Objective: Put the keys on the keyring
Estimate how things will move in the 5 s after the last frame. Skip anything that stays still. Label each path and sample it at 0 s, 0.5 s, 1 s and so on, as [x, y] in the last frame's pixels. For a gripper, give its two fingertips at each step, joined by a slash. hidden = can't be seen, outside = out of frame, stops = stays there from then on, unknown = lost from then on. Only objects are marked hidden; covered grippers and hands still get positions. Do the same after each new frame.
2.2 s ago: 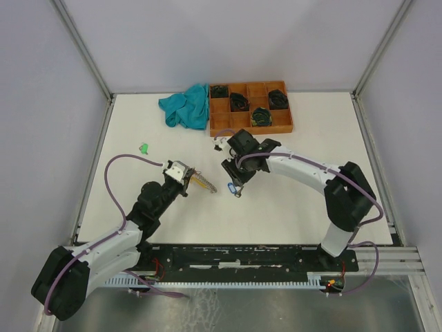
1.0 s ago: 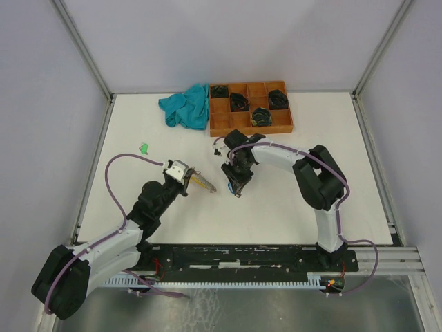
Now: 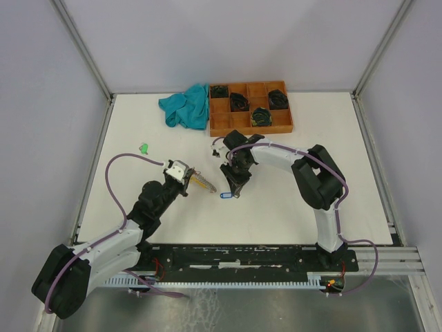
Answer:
large metal keyring with yellow sleeve: [203, 182] [203, 181] [203, 181] [203, 181] [201, 179] [201, 179] [200, 179] [202, 179] [206, 182] [210, 186] [211, 187]
key with blue tag: [229, 195] [226, 196] [226, 195] [225, 194] [224, 194] [224, 193] [224, 191] [230, 187] [237, 187] [244, 186] [251, 189]
robot's left gripper: [192, 169]/[192, 169] [193, 169]/[193, 169] [193, 168]/[193, 168] [192, 168]/[192, 168] [190, 166]/[190, 166] [190, 166]/[190, 166] [190, 166]/[190, 166] [190, 166]/[190, 166] [195, 167]/[195, 167] [203, 172]/[203, 172] [204, 173]/[204, 173]
robot's right gripper: [233, 193]/[234, 192] [229, 195]/[231, 193] [230, 196]/[232, 194] [230, 194]/[233, 191] [228, 195]/[231, 191] [230, 194]/[231, 191] [231, 193]/[231, 192] [235, 185]/[235, 185] [240, 183]/[240, 183] [240, 171]/[240, 171] [253, 188]/[253, 188]

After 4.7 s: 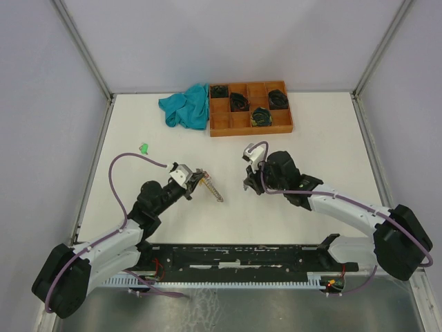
large metal keyring with yellow sleeve: [211, 187] [211, 187] [211, 187] [211, 187] [211, 187] [212, 187] [213, 189] [218, 195] [224, 202] [226, 205] [225, 207]
key with blue tag: [247, 186] hidden hidden hidden [249, 180] hidden hidden hidden [238, 186] [232, 189] [230, 190]
robot's left gripper: [204, 173]/[204, 173] [204, 173]/[204, 173] [204, 174]/[204, 174] [204, 174]/[204, 174] [204, 174]/[204, 174] [204, 174]/[204, 174] [205, 175]/[205, 175] [213, 182]/[213, 182] [221, 187]/[221, 187] [225, 191]/[225, 191] [225, 193]/[225, 193]
robot's right gripper: [245, 181]/[245, 181] [258, 192]/[258, 192] [254, 183]/[254, 183] [254, 178]/[255, 177] [254, 181]/[256, 180] [255, 183]/[257, 182] [256, 182]/[256, 182] [251, 174]/[251, 174] [238, 182]/[238, 182] [231, 190]/[231, 190] [232, 191]/[232, 191]

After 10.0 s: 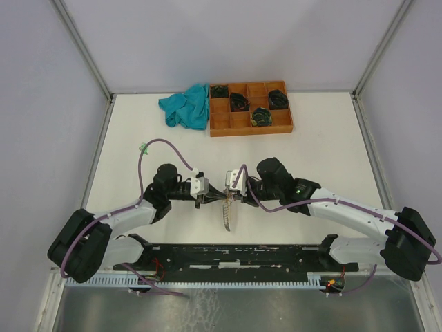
robot's left gripper: [227, 197]/[227, 197] [228, 198]/[228, 198] [229, 195]/[229, 195] [229, 194]/[229, 194] [228, 189]/[228, 189] [226, 182]/[226, 182] [226, 182]/[228, 186] [230, 188]/[231, 195] [234, 195]/[234, 195] [232, 189]/[232, 189] [231, 186]/[231, 186]
robot's right gripper: [233, 197]/[233, 197] [232, 198]/[232, 198] [233, 197]/[233, 197] [233, 196]/[233, 196] [233, 193]/[233, 193] [231, 186]/[231, 186] [234, 189]/[234, 189] stops

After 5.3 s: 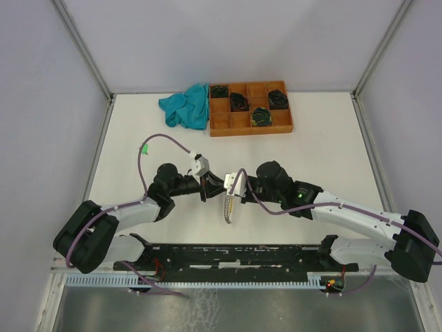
large metal keyring with yellow sleeve: [229, 206] [234, 210] [241, 210] [238, 212] [236, 209] [239, 206] [236, 204] [234, 188] [239, 171] stops
robot's left gripper: [231, 185]/[231, 186] [229, 190]/[230, 197] [232, 191]/[232, 197] [234, 195]/[234, 195] [232, 190]/[232, 190] [231, 188]/[231, 188] [228, 180]/[229, 185] [206, 162]/[214, 169] [175, 157]/[191, 158] [150, 160]/[168, 154] [147, 172]/[164, 166]
robot's right gripper: [235, 189]/[235, 189] [235, 190]/[235, 190] [235, 194]/[235, 194] [235, 193]/[235, 193] [239, 190]/[239, 190] [235, 190]/[235, 190] [236, 190]/[236, 190] [247, 170]/[247, 170] [263, 163]/[265, 163] [273, 158]/[296, 155] [291, 168]/[316, 168]

